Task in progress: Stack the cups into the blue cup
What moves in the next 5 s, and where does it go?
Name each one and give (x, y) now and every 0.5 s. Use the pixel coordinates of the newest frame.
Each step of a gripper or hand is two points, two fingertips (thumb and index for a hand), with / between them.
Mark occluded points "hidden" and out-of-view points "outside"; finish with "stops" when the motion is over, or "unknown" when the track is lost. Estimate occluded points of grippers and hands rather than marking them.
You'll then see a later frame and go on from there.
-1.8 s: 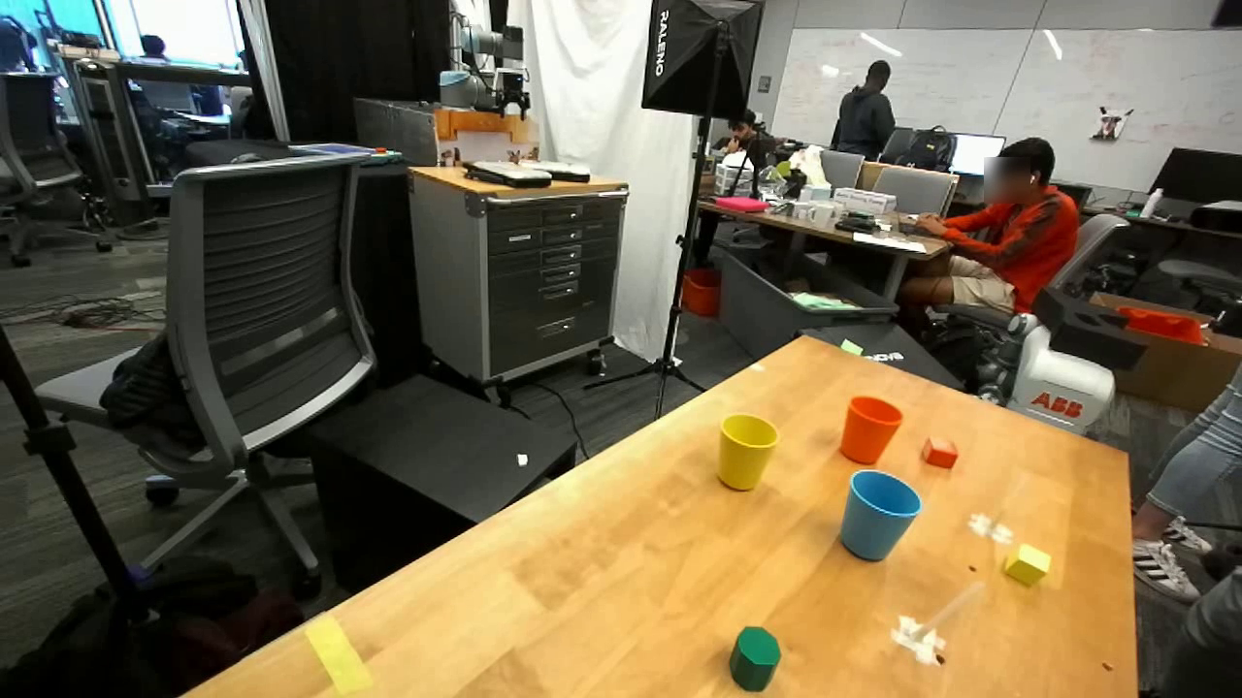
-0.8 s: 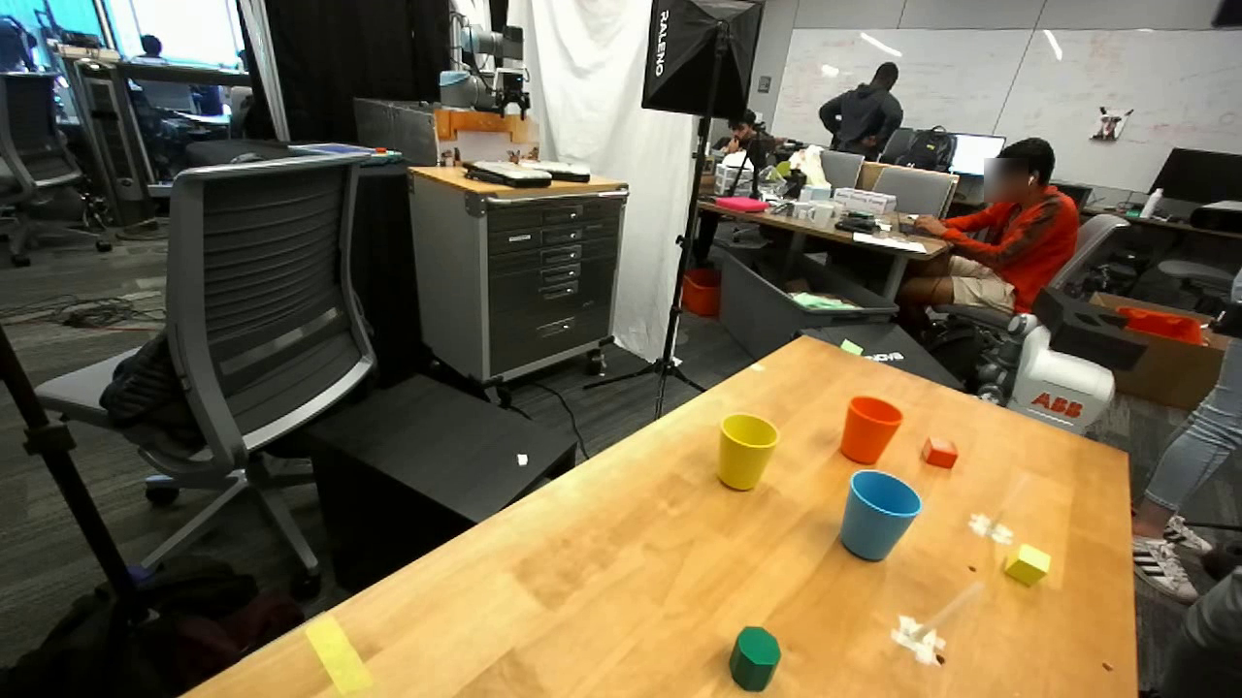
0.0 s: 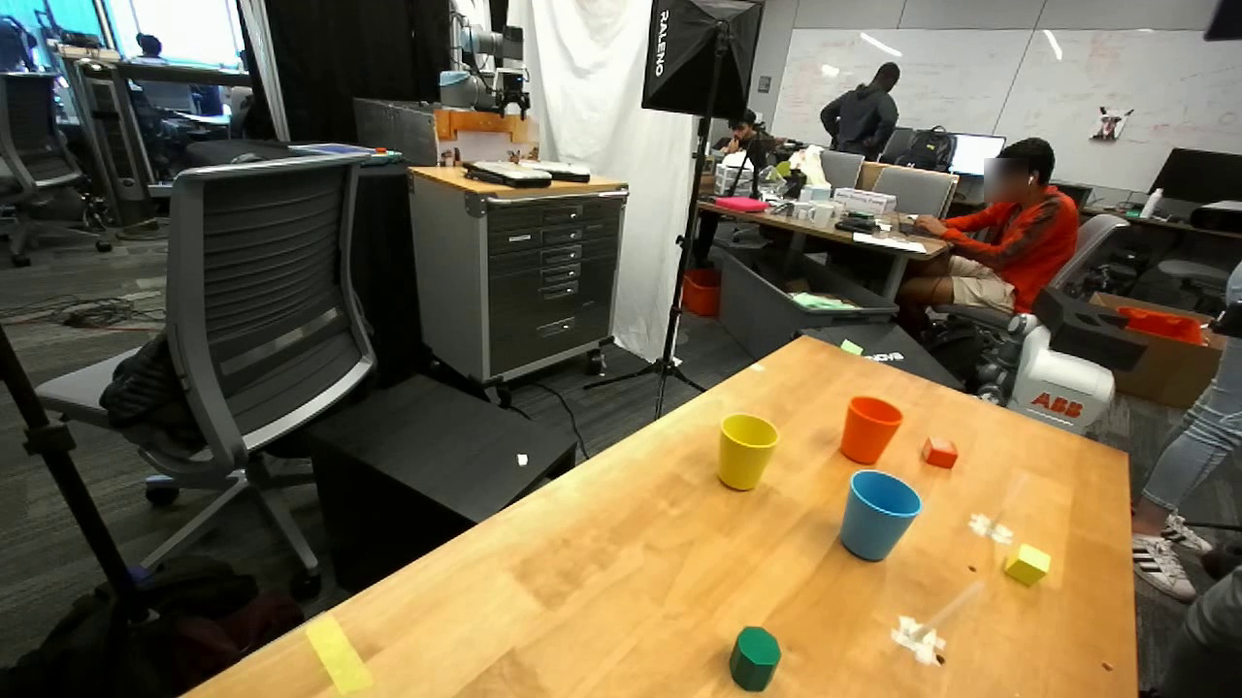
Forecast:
operator's hand with white controller: outside outside (1177, 254)/(1141, 271) (1135, 280)/(1105, 297) (1116, 325)/(1094, 341) (1139, 357)/(1120, 376) (1166, 384)/(1143, 399) outside outside outside outside
gripper: (1239, 39)/outside (1176, 81)/(1184, 79) outside outside outside (915, 49)/(850, 42) (892, 125)/(828, 128) (886, 168)/(818, 177) stops

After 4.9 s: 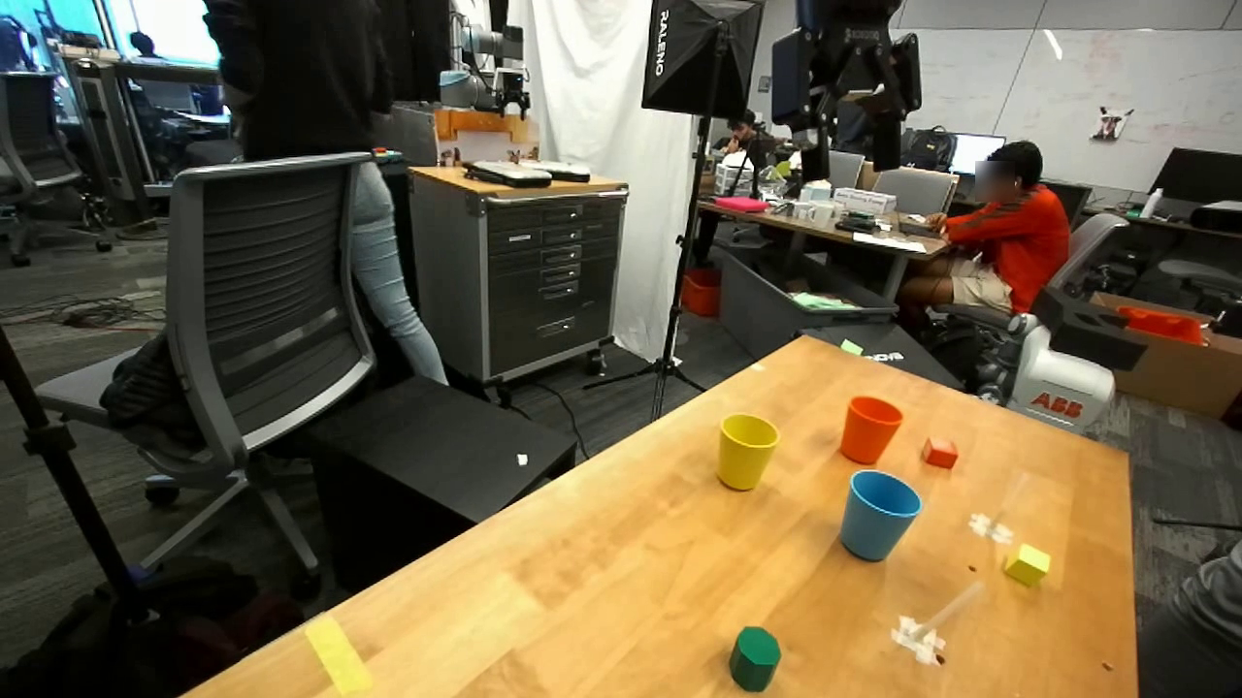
operator's hand with white controller: outside outside (1202, 350)/(1177, 369) (1188, 397)/(1166, 413) (1172, 434)/(1153, 450) (1170, 393)/(1151, 409) (1169, 352)/(1149, 369) (1223, 308)/(1203, 324) outside (1175, 315)/(1139, 327) (1172, 273)/(1133, 289)
gripper: (886, 171)/(819, 182) (882, 189)/(817, 203) (847, 237)/(782, 257) (807, 289)/(741, 313) (794, 335)/(729, 361) (800, 361)/(737, 389) (829, 355)/(767, 390) (902, 266)/(833, 299) (962, 234)/(889, 259) (889, 227)/(808, 239) (820, 213)/(742, 215)

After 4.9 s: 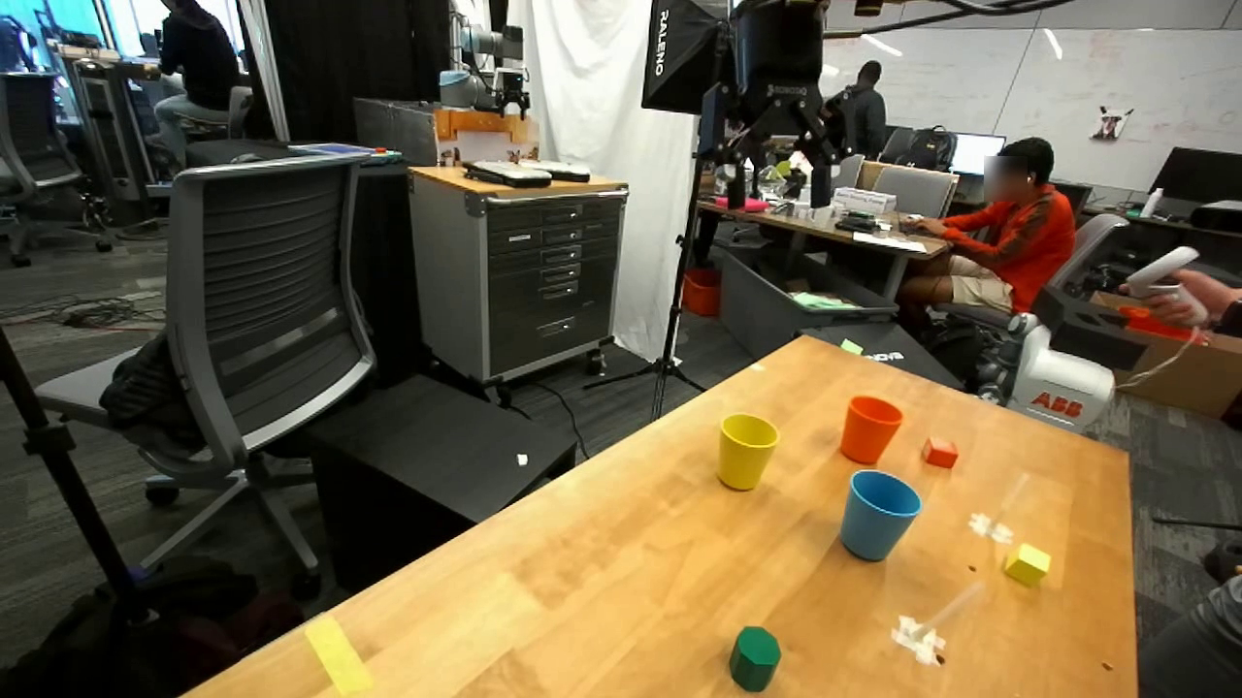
operator's hand with white controller: (1172, 273)/(1133, 289) outside (1236, 368)/(1223, 384) outside outside outside outside outside outside outside outside
gripper: (820, 209)/(742, 211) (819, 220)/(742, 223) (773, 242)/(705, 253) (737, 280)/(677, 297) (721, 315)/(662, 335) (715, 346)/(657, 368) (706, 381)/(652, 411) (711, 366)/(660, 398) (735, 330)/(682, 362) (773, 357)/(726, 395) (802, 389)/(759, 431)

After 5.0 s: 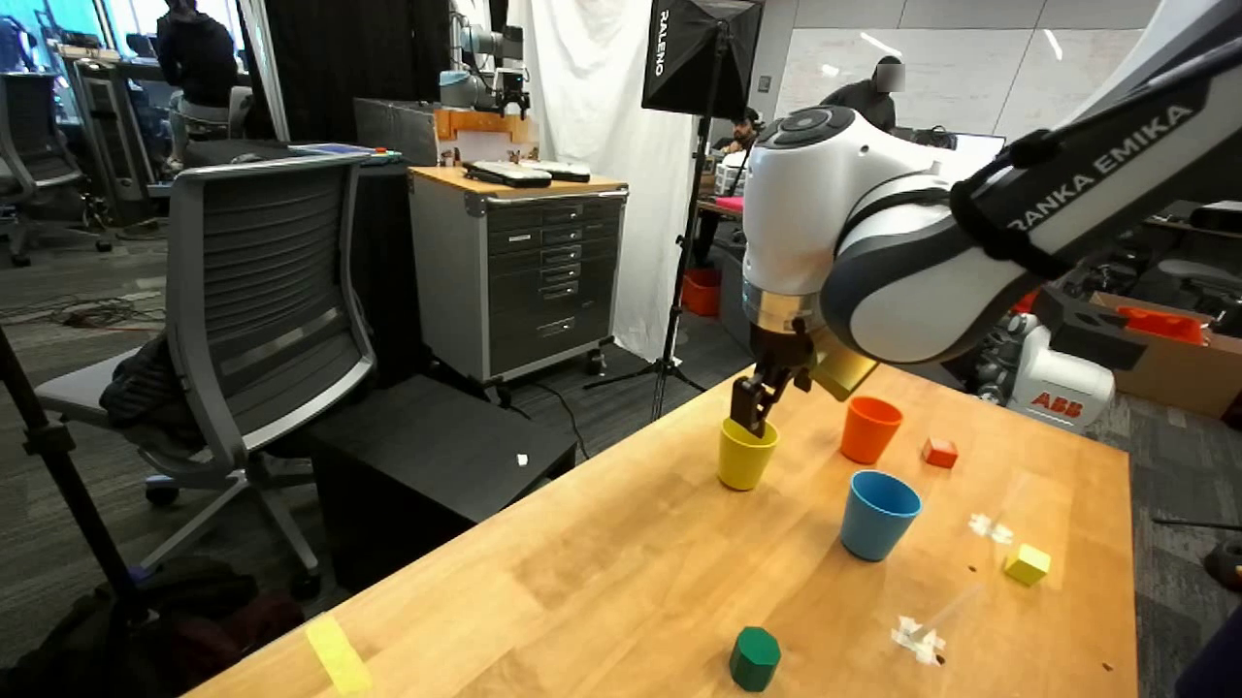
yellow plastic cup: (747, 452) (747, 452) (747, 452) (747, 452) (747, 452) (747, 452) (745, 452) (748, 448) (761, 427) (774, 405) (795, 388)
gripper: (802, 389)/(759, 431) (788, 391)/(746, 436) (772, 391)/(729, 436) (752, 396)/(710, 441) (747, 412)/(708, 458) (749, 420)/(709, 466) (748, 433)/(716, 468) (736, 445)/(728, 453) (736, 442)/(732, 445) (743, 411)/(740, 413) (775, 387)/(770, 390)

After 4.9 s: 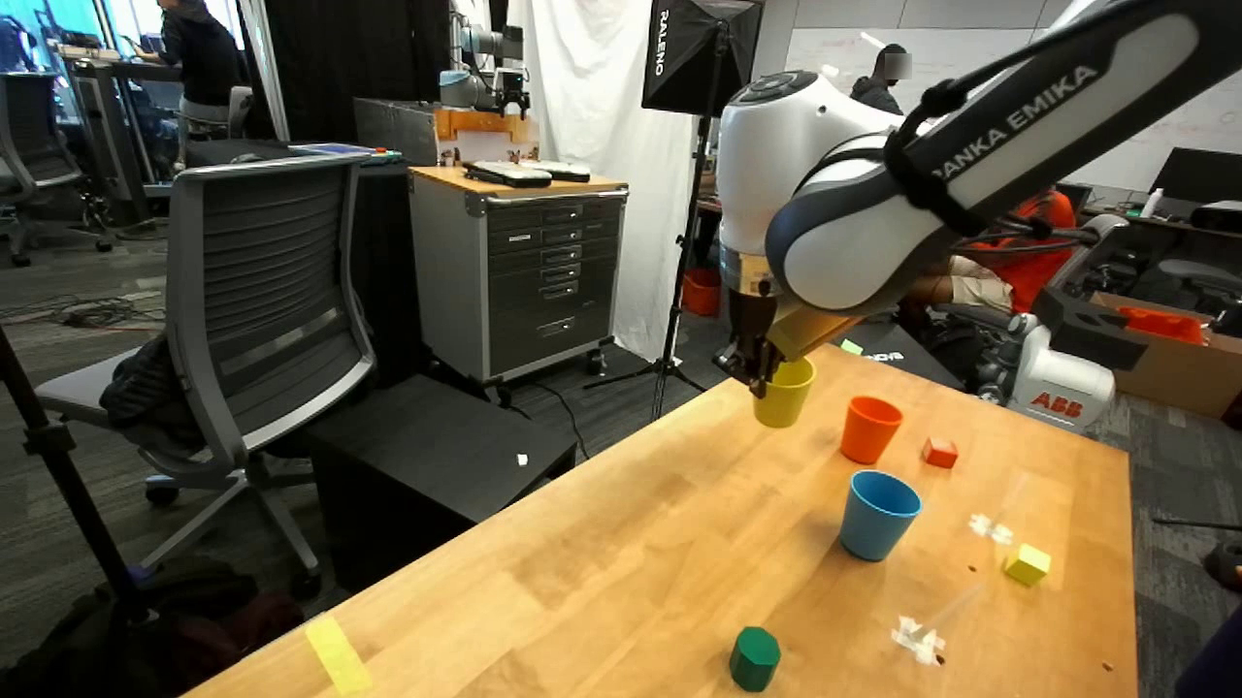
yellow plastic cup: (784, 390) (825, 384) (852, 384) (869, 389) (884, 394) (893, 404) (898, 413) (899, 422) (892, 429) (884, 435) (884, 444)
gripper: (764, 391)/(760, 394) (804, 383)/(800, 385) (833, 382)/(831, 384) (855, 384)/(852, 387) (869, 401)/(866, 403) (880, 414)/(878, 417) (887, 428)/(886, 431) (892, 436)/(891, 439) (886, 439)/(884, 443) (879, 456)/(879, 460) (885, 468)/(884, 472)

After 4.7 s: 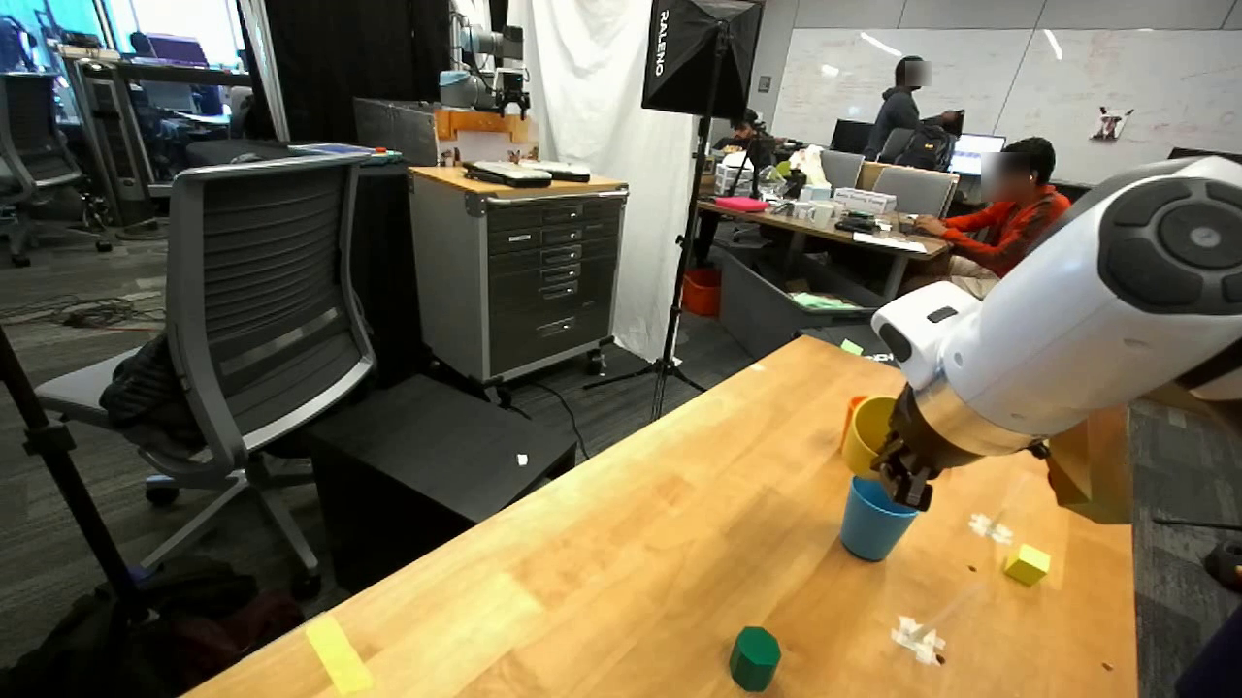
yellow plastic cup: (881, 438) (886, 449) (890, 461) (895, 471) (896, 476) (894, 485) (890, 495) stops
gripper: (881, 462)/(881, 467) (889, 473)/(888, 477) (893, 482)/(893, 487) (899, 500)/(899, 504) (900, 506)/(900, 511) (897, 483)/(894, 522) (898, 443)/(885, 519) (895, 368)/(870, 431) (890, 271)/(847, 306) (877, 131)/(822, 122) (918, 50)/(859, 30)

